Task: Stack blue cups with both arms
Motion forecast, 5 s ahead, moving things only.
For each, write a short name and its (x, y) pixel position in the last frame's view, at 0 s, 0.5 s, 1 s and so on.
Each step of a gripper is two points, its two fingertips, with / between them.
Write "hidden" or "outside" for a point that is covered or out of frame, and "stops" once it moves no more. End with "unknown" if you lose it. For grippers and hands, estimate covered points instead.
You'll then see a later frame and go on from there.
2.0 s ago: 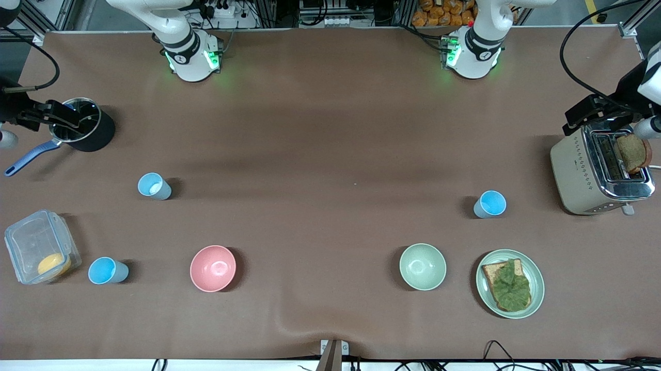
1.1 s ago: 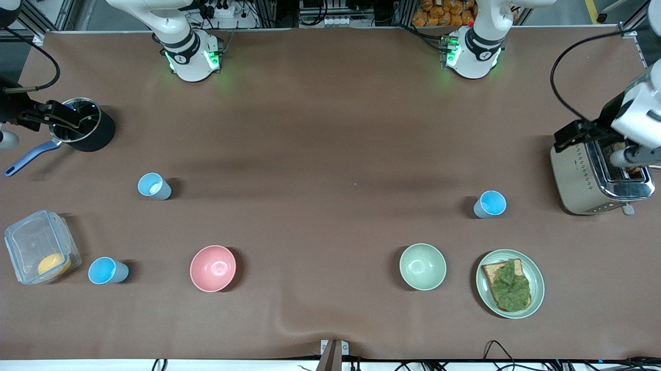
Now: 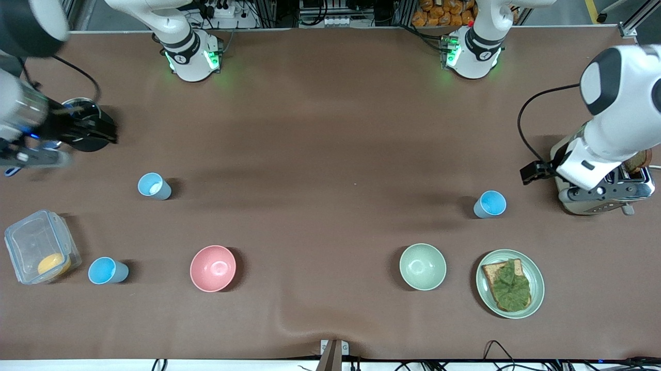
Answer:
blue cup: (154, 187) (154, 187) (154, 187) (154, 187) (155, 187) (161, 187) (184, 186) (207, 185) (241, 183) (287, 179) (310, 176)
blue cup: (490, 204) (490, 204) (490, 204) (490, 204) (490, 204) (489, 204) (487, 204) (485, 204) (483, 205) (480, 206) (476, 205)
robot's left gripper: (526, 182)/(562, 178) (512, 196)/(546, 193) (501, 205)/(534, 202) (494, 204)/(525, 202) (490, 204)/(519, 202) (488, 203)/(517, 201) (487, 204)/(515, 202) (485, 205)/(504, 204) (491, 205)/(492, 205) (493, 210)/(494, 209) (488, 207)/(489, 207)
robot's right gripper: (72, 140)/(112, 139) (130, 171)/(166, 167) (146, 187)/(176, 185) (149, 185)/(177, 183) (147, 188)/(174, 185) (158, 182)/(167, 181) (163, 184)/(164, 184) (189, 180)/(189, 180) (261, 175)/(261, 175) (306, 172)/(307, 172) (320, 171)/(320, 171)

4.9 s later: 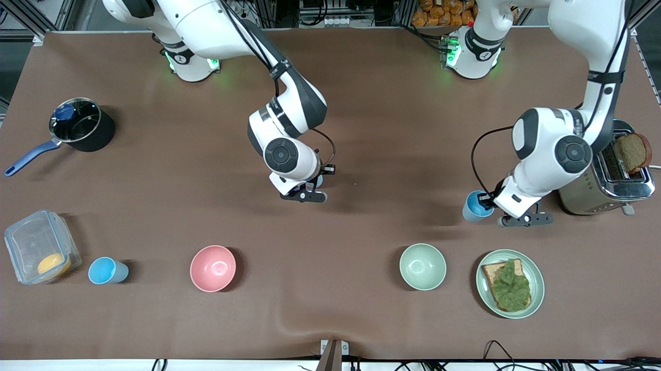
blue cup: (477, 206) (470, 202) (458, 197) (433, 189) (385, 177) (329, 168) (309, 166) stops
robot's left gripper: (487, 208)/(488, 208) (485, 205)/(486, 205) (469, 199)/(470, 199) (445, 192)/(446, 192) (397, 176)/(398, 175) (329, 167)/(330, 167) (318, 161)/(319, 161) (318, 164)/(319, 164) (308, 173)/(326, 165) (366, 201)/(399, 188) (471, 198)/(512, 193)
robot's right gripper: (319, 171)/(320, 171) (318, 171)/(326, 172) (295, 170)/(323, 175) (203, 176)/(236, 182) (116, 182)/(151, 185) (27, 145)/(66, 149) (30, 126)/(70, 130) (29, 128)/(70, 133) (32, 130)/(73, 134) stops

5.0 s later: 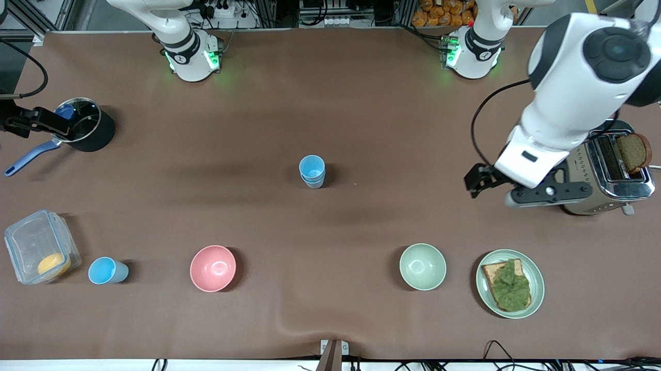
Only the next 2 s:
robot's left gripper: (473, 196)/(514, 192) (516, 176)/(561, 178) (528, 168)/(573, 169) (536, 158)/(582, 157) (537, 155)/(581, 154)

